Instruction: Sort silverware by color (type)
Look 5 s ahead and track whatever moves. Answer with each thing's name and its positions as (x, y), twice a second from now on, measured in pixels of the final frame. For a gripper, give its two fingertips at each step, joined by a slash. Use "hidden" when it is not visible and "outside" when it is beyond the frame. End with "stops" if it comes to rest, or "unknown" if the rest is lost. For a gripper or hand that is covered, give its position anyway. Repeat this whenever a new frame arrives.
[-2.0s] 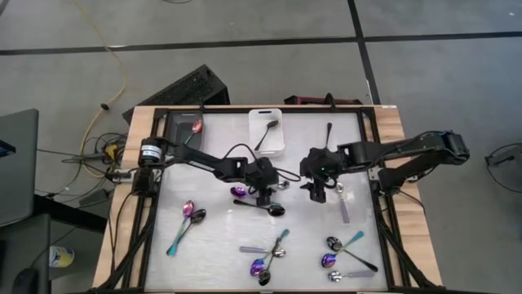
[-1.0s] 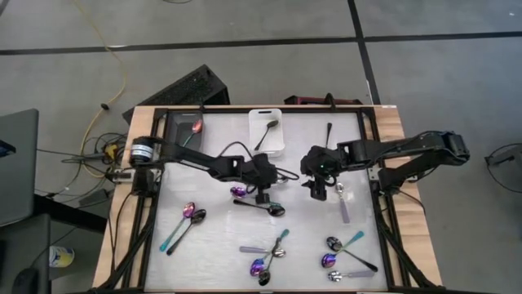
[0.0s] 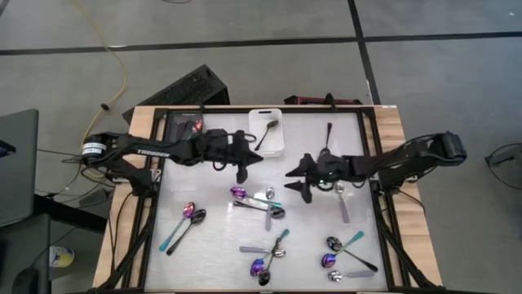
silver spoon: (269, 208) (268, 209) (268, 209) (273, 206) (288, 200) (334, 192) (340, 194) (341, 199) stops
black spoon: (263, 209) (263, 209) (263, 209) (268, 213) (277, 220) stops
robot's left gripper: (263, 159)/(263, 159) (261, 165)/(261, 165) (256, 168)/(256, 168) (257, 166)/(257, 166) (257, 165)/(257, 165) (257, 166)/(257, 166) (256, 167)/(256, 167) (259, 160)/(259, 160) (261, 173)/(261, 173) (261, 202)/(261, 203) (281, 217)/(280, 226)
robot's right gripper: (284, 186)/(285, 176) (271, 196)/(277, 187) (272, 194)/(277, 187) (271, 194)/(273, 190) (274, 182)/(274, 182) (333, 168)/(333, 168) (337, 176)/(338, 176) (338, 183)/(339, 182) (341, 193)/(345, 188) (330, 188)/(332, 182) (327, 198)/(330, 192)

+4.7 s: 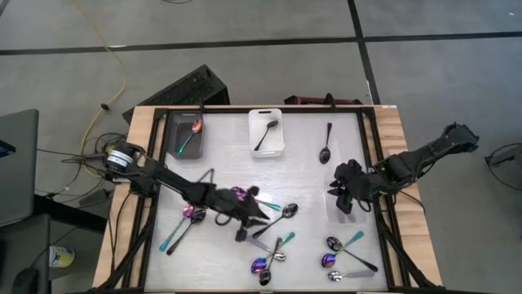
black spoon: (277, 220) (277, 219) (276, 219) (276, 218) (276, 218) (276, 221) (274, 211) (270, 198) (265, 187) (245, 167) (217, 134)
robot's left gripper: (271, 219)/(270, 223) (282, 220)/(282, 229) (283, 218)/(284, 227) (277, 214)/(279, 222) (275, 214)/(277, 221) (275, 217)/(276, 218) (286, 215)/(286, 215) (287, 206)/(287, 206) (266, 184)/(266, 184) (253, 164)/(253, 164) (218, 132)/(218, 132)
robot's right gripper: (327, 192)/(330, 186) (328, 203)/(330, 196) (327, 204)/(329, 197) (327, 204)/(329, 197) (327, 204)/(329, 197) (326, 205)/(328, 198) (327, 206)/(329, 199) (326, 206)/(329, 199) (324, 206)/(326, 199) (321, 203)/(323, 197) (320, 202)/(322, 195)

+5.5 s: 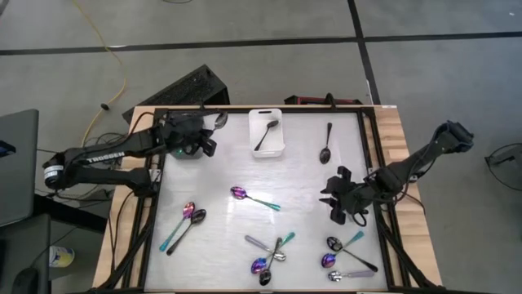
black spoon: (210, 132) (250, 126) (274, 121) (269, 123) (268, 124) (268, 124) (268, 126) (268, 131) stops
robot's left gripper: (213, 131)/(213, 131) (252, 126)/(252, 126) (276, 119)/(276, 119) (268, 121)/(268, 121) (267, 120)/(267, 120) (270, 119)/(270, 119) (267, 121)/(267, 121) (266, 122)/(270, 124) (272, 124)/(276, 127) (277, 125)/(281, 129) (280, 144)/(282, 149)
robot's right gripper: (319, 200)/(321, 193) (320, 178)/(322, 171) (329, 169)/(332, 162) (335, 177)/(336, 169) (335, 177)/(336, 170) (335, 177)/(336, 170) (335, 177)/(336, 170) (335, 177)/(336, 170) (336, 178)/(337, 171) (331, 180)/(332, 173) (325, 187)/(326, 181)

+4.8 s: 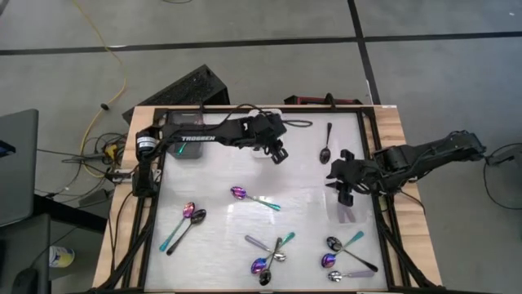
robot's left gripper: (279, 136)/(282, 141) (275, 153)/(277, 159) (260, 166)/(261, 172) (248, 200)/(247, 207) (232, 235)/(230, 242) (237, 227)/(235, 234) stops
robot's right gripper: (326, 186)/(326, 179) (319, 192)/(320, 186) (306, 204)/(306, 197) (291, 231)/(290, 223) (283, 257)/(283, 250) (302, 270)/(304, 263) (341, 271)/(339, 262) (341, 263)/(338, 255) (340, 257)/(337, 250) (339, 256)/(337, 251) (337, 253)/(337, 252)

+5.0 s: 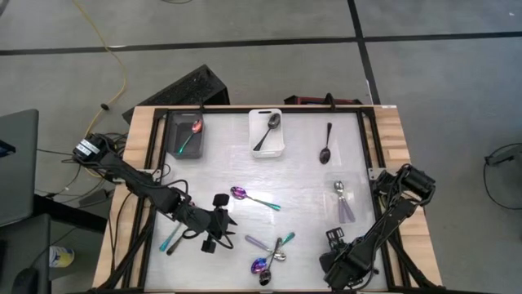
iridescent spoon: hidden hidden (319, 242) (290, 205) (267, 183) (253, 171) (248, 165) (248, 165) (248, 165) (243, 157) (215, 129)
robot's left gripper: (238, 226)/(236, 233) (237, 227)/(236, 234) (237, 228)/(235, 235) (240, 234)/(236, 241) (246, 186)/(245, 193) (248, 174)/(247, 180) (248, 165)/(248, 171) (254, 163)/(254, 170) (254, 167)/(254, 167) (252, 163)/(252, 163) (215, 129)/(215, 129)
robot's right gripper: (337, 253)/(337, 252) (333, 250)/(333, 249) (313, 242)/(313, 241) (293, 195)/(293, 195) (255, 170)/(255, 169) (245, 168)/(245, 167) (245, 162)/(245, 162) (245, 163)/(245, 162) (245, 163)/(245, 162) (247, 166)/(249, 158) (259, 169)/(261, 156)

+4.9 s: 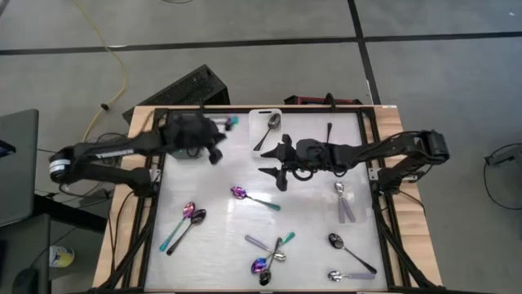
iridescent spoon: (222, 131) (190, 121) (187, 131) (186, 131) (185, 134) stops
robot's left gripper: (226, 135)/(226, 135) (192, 126)/(192, 126) (187, 135)/(187, 135) (185, 135)/(185, 135) (184, 135)/(185, 136) (183, 129)/(187, 132) (210, 142)/(213, 146) (205, 190)/(207, 196) (196, 219)/(199, 225) (193, 227)/(196, 232) (191, 226)/(194, 231)
robot's right gripper: (259, 168)/(261, 155) (260, 180)/(262, 166) (262, 183)/(263, 169) (262, 183)/(264, 169) (262, 183)/(264, 169) (262, 183)/(264, 169) (264, 187)/(265, 174) (268, 194)/(269, 180) (273, 207)/(270, 193) stops

